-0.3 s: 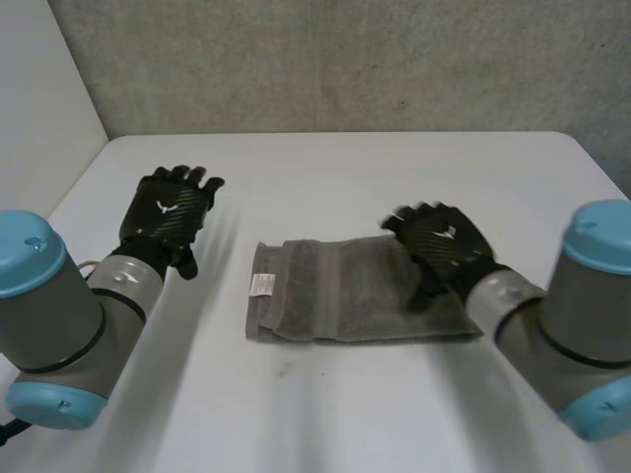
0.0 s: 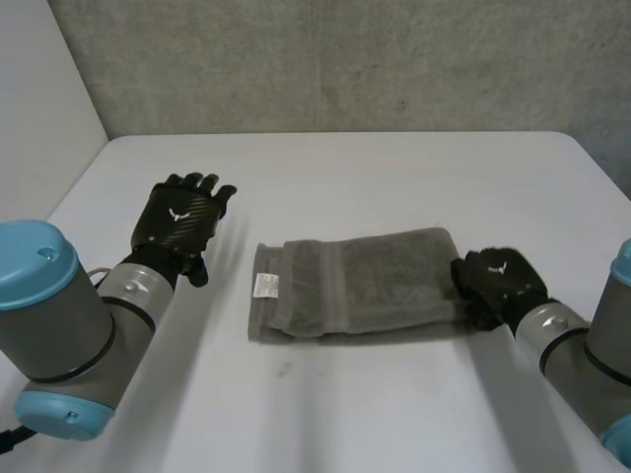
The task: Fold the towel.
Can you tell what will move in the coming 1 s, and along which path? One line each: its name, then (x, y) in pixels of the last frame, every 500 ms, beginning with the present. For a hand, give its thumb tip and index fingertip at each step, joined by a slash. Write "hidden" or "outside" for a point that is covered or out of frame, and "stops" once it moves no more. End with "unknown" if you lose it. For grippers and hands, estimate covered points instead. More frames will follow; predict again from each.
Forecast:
gray towel: (363, 287) (317, 284) (314, 294)
left robot hand: (198, 281)/(232, 189) (197, 282)/(231, 189) (246, 261)/(275, 160)
right robot hand: (473, 318)/(457, 274) (276, 333)/(251, 299) (342, 295)/(311, 203)

